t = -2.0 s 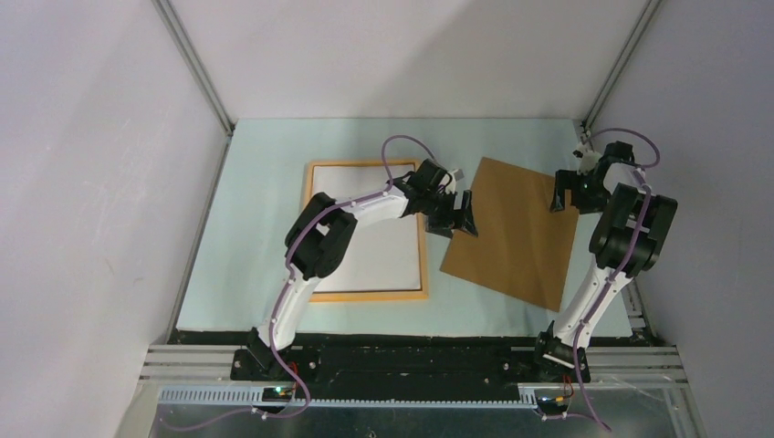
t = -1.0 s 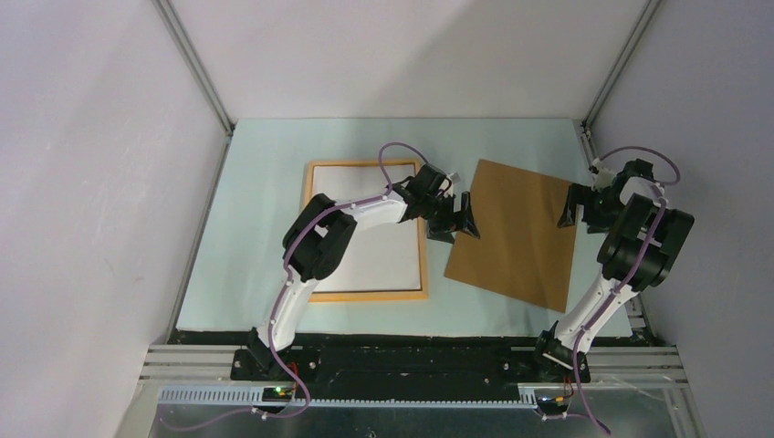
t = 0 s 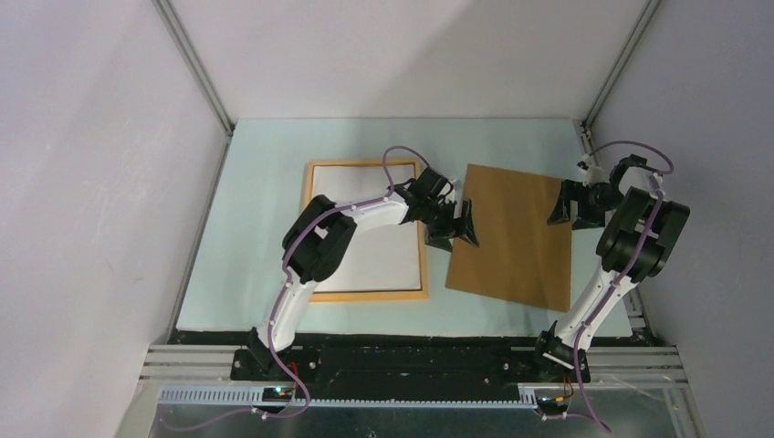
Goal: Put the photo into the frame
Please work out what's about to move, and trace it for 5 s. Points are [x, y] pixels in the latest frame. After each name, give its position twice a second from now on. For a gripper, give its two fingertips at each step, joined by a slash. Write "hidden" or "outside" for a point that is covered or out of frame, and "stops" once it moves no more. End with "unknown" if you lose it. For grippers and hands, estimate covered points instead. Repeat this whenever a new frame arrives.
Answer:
brown backing board: [514, 237] [510, 225] [506, 213] [501, 207] [495, 204] [489, 202] [480, 201] [468, 201] [455, 202] [443, 206] [436, 209]
robot's left gripper: [454, 251]/[479, 247] [450, 259]/[476, 254] [459, 256]/[482, 255] [459, 240]/[482, 239] [445, 186]/[468, 181] [452, 157]/[475, 144] [448, 157]/[471, 143] [457, 167]/[481, 154] [449, 182]/[473, 170] [424, 181]/[446, 171] [416, 187]/[427, 183]
robot's right gripper: [547, 222]/[569, 227] [547, 196]/[565, 198] [523, 192]/[533, 196] [513, 181]/[524, 185] [497, 184]/[510, 187] [491, 187]/[505, 188] [481, 191]/[494, 191] [468, 198]/[481, 196] [459, 206]/[471, 202] [487, 208]/[500, 212] [495, 215]/[508, 219]

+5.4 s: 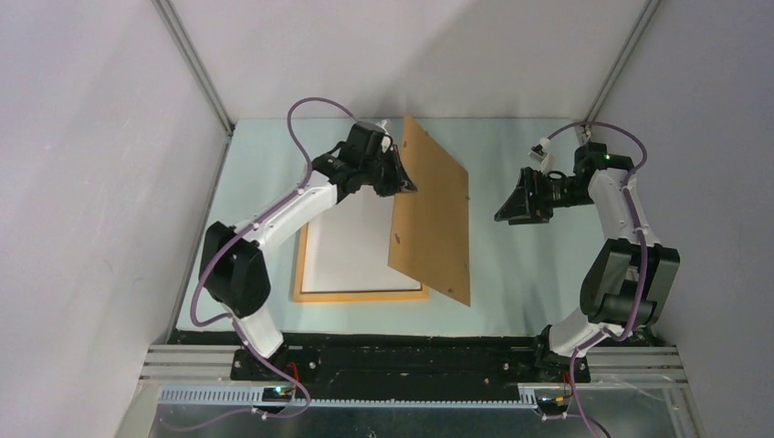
brown backing board: [431, 212] [431, 209] [433, 180] [430, 190] [429, 194] [429, 192] [431, 190] [420, 194] [408, 198] [396, 203] [382, 210]
robot's left gripper: [415, 189]/[415, 189] [409, 187]/[409, 187] [402, 162]/[402, 162] [398, 173]/[398, 173] [396, 177]/[396, 177] [393, 178]/[393, 178] [391, 178]/[391, 178] [370, 186]/[379, 180] [340, 183]/[359, 174] [298, 179]/[319, 168] [287, 186]/[311, 176]
robot's right gripper: [496, 217]/[509, 222] [496, 215]/[510, 223] [493, 197]/[504, 206] [479, 194]/[483, 198] [479, 198]/[479, 200] [483, 197]/[483, 198] [485, 197]/[485, 197] [483, 198]/[483, 198] [468, 196]/[468, 196] [444, 194]/[444, 194] [427, 198]/[427, 198]

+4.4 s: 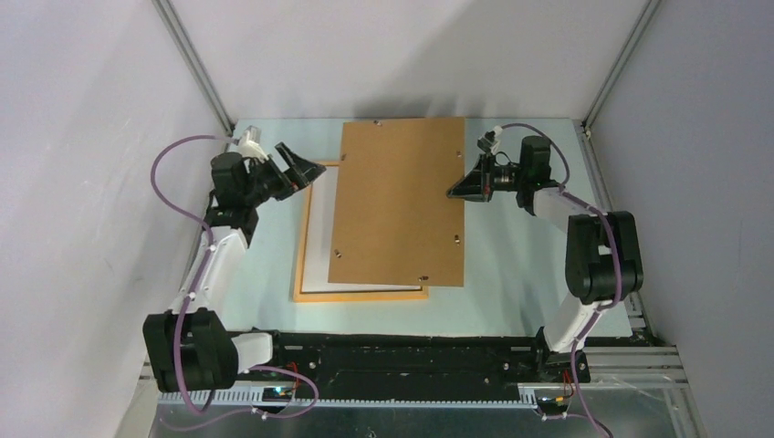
brown backing board: [398, 202] [382, 209] [377, 216] [370, 220] [365, 223] stops
robot's left gripper: [303, 179]/[323, 167] [288, 186]/[311, 176] stops
robot's right gripper: [447, 194]/[447, 194] [429, 197]/[429, 197] [423, 204]/[423, 204] [413, 207]/[413, 207] [405, 209]/[405, 209] stops

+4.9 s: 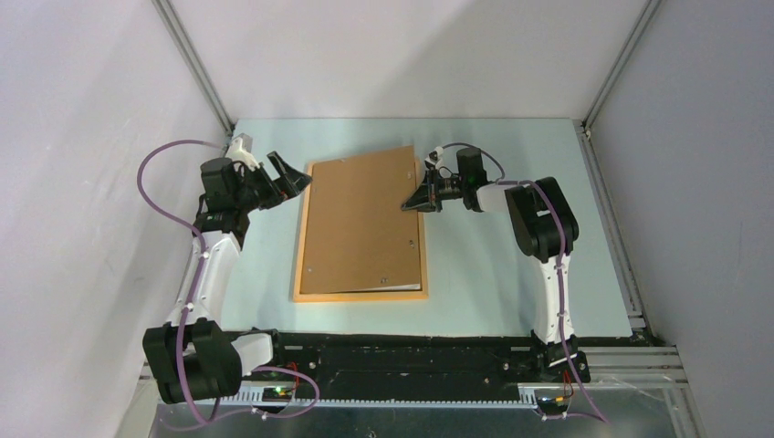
robot's right gripper: [401, 208]/[401, 208] [400, 209]/[400, 209] [400, 209]/[400, 209] [400, 210]/[400, 210] [399, 209]/[402, 213] [396, 210]/[406, 219] [394, 212]/[410, 219] [395, 214]/[413, 219] stops

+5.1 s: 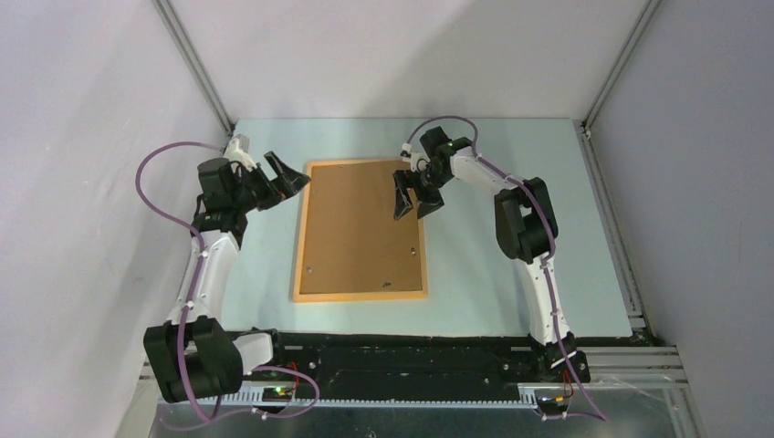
brown backing board: [362, 227] [362, 227] [362, 227] [362, 227] [366, 229] [390, 237] [408, 246] stops
wooden picture frame: [362, 230] [362, 230] [362, 230] [362, 230] [366, 231] [390, 239] [408, 248] stops
robot's left gripper: [284, 190]/[307, 178] [282, 190]/[306, 178] [282, 202]/[306, 188] [284, 220]/[309, 207] [285, 222]/[309, 210] [293, 211]/[320, 206] [332, 204]/[359, 209] [332, 206]/[357, 212] [340, 206]/[356, 209] stops
robot's right gripper: [397, 218]/[418, 217] [406, 222]/[428, 218] [412, 220]/[431, 214] [413, 218]/[426, 215] [419, 216]/[423, 216] [446, 225]/[451, 224] [463, 231]/[467, 231] stops

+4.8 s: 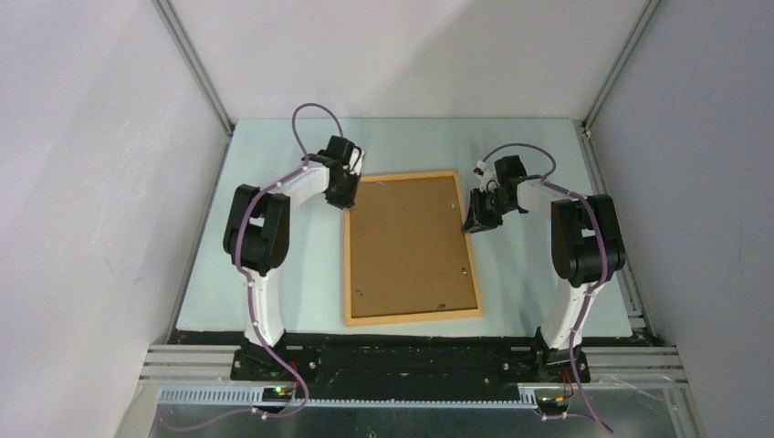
brown backing board: [410, 247] [410, 247] [411, 246] [417, 240] [418, 236] stops
robot's left gripper: [345, 208]/[351, 209] [337, 209]/[359, 214] [334, 229]/[360, 238] [339, 253]/[364, 265] [343, 254]/[368, 265] [350, 258]/[373, 271] [351, 260]/[373, 275] [351, 261]/[370, 274] [352, 263]/[366, 274] stops
robot's right gripper: [464, 231]/[468, 231] [465, 230]/[468, 231] [465, 229]/[469, 229] [471, 224]/[474, 225] [473, 219]/[476, 221] stops

